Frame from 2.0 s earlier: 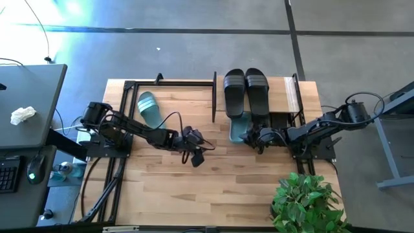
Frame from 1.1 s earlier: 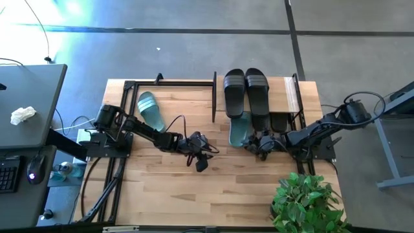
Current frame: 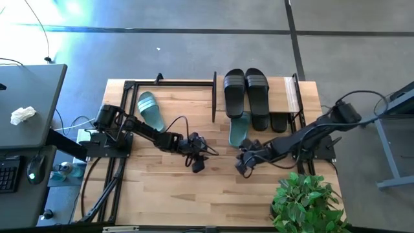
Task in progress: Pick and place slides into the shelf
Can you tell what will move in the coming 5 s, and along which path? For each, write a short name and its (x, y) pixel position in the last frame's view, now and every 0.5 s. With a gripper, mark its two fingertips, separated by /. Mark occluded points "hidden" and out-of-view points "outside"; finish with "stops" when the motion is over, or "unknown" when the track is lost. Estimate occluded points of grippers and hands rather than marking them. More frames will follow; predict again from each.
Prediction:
teal slide sandal: (240, 127) (240, 127) (241, 122) (242, 115) stops
robot's left gripper: (208, 152)/(209, 159) (207, 154)/(208, 160) (206, 154)/(207, 160) (205, 154)/(206, 160) (205, 154)/(206, 160) (194, 144)/(196, 151) (160, 129)/(163, 135) (154, 131)/(157, 136) (157, 127)/(163, 137) (153, 127)/(160, 137) (151, 123)/(158, 133)
robot's right gripper: (237, 158)/(237, 158) (230, 152)/(230, 152) (232, 139)/(232, 139) (234, 132)/(234, 132) (234, 134)/(234, 134) (226, 144)/(226, 144) (232, 140)/(232, 140) (236, 140)/(236, 140) stops

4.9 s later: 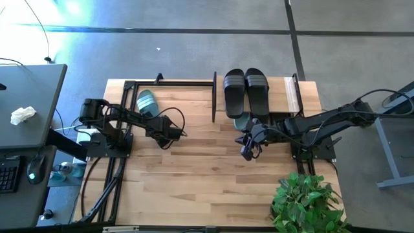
teal slide sandal: (150, 109) (149, 109) (149, 109) (162, 118) (180, 148) (199, 146) (215, 144) (218, 141) (218, 140) (220, 140) (225, 142)
robot's left gripper: (150, 123)/(158, 133) (155, 123)/(159, 131) (157, 126)/(158, 128) (165, 131)/(165, 133) (174, 158)/(174, 160) (197, 163)/(197, 165) (211, 157)/(212, 159) (215, 154)/(215, 155) (214, 150)/(214, 152) (217, 153)/(217, 155) (224, 158)/(225, 160)
robot's right gripper: (236, 141)/(236, 141) (236, 140)/(236, 140) (236, 139)/(236, 139) (236, 135)/(236, 135) (246, 128)/(246, 128) (249, 129)/(249, 129) (250, 130)/(250, 130) (252, 132)/(252, 132) (259, 148)/(259, 148) (248, 161)/(248, 161) (242, 164)/(243, 167)

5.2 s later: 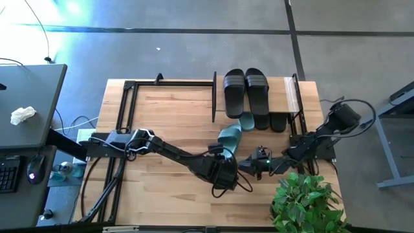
teal slide sandal: (228, 144) (228, 144) (228, 144) (228, 144) (228, 142) (228, 143) (225, 141) (224, 137) (226, 132) (224, 127) (224, 122)
robot's left gripper: (225, 159)/(225, 161) (225, 162)/(225, 164) (226, 164)/(226, 165) (225, 164)/(226, 171) (218, 161)/(219, 167) (203, 150)/(203, 153) (202, 144)/(202, 144) (203, 140)/(203, 140) stops
robot's right gripper: (237, 164)/(238, 168) (231, 158)/(232, 163) (229, 157)/(230, 162) (229, 161)/(229, 162) (230, 163)/(230, 163) (231, 164)/(232, 165) (231, 158)/(231, 159) (230, 158)/(230, 159) (229, 149)/(229, 150) (227, 143)/(227, 143) (226, 136)/(226, 137)

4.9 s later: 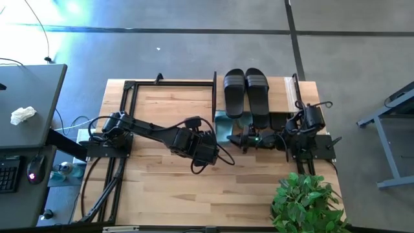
robot's left gripper: (204, 137)/(204, 137) (205, 137)/(205, 137) (203, 150)/(203, 151) (206, 141)/(206, 141) (204, 141)/(204, 141) (207, 145)/(210, 143) (215, 145)/(219, 142) (215, 142)/(218, 140) stops

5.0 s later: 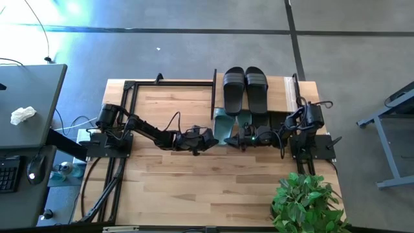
teal slide sandal: (224, 124) (223, 121) (224, 120) (224, 120) (224, 120) (222, 118) (221, 116) stops
robot's left gripper: (218, 141)/(219, 141) (216, 139)/(217, 139) (219, 137)/(220, 136) (224, 138)/(225, 137) (222, 133)/(223, 133) (220, 131)/(221, 130) (220, 127)/(221, 127) (220, 125)/(221, 125) (225, 128)/(227, 127) (223, 128)/(228, 127) (222, 128)/(230, 127)
robot's right gripper: (224, 142)/(224, 143) (227, 159)/(227, 162) (232, 174)/(233, 177) (234, 178)/(235, 180) stops

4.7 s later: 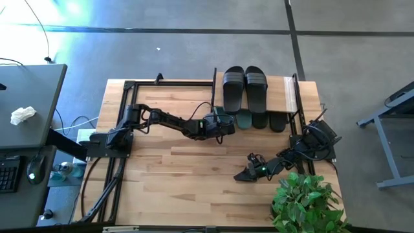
robot's left gripper: (223, 128)/(229, 127) (221, 130)/(230, 130) (222, 132)/(232, 133) (227, 140)/(235, 143) (218, 143)/(220, 147) (193, 114)/(194, 114) (198, 108)/(198, 108) (206, 107)/(206, 107) (206, 106)/(206, 106) (208, 104)/(208, 104) (210, 104)/(210, 104)
robot's right gripper: (234, 178)/(235, 180) (234, 178)/(235, 179) (234, 178)/(235, 179) (234, 178)/(235, 179) (235, 179)/(236, 180) (230, 170)/(230, 170) (221, 155)/(221, 155) (227, 141)/(227, 141) (231, 137)/(231, 137) (227, 132)/(227, 132) (225, 128)/(225, 128)

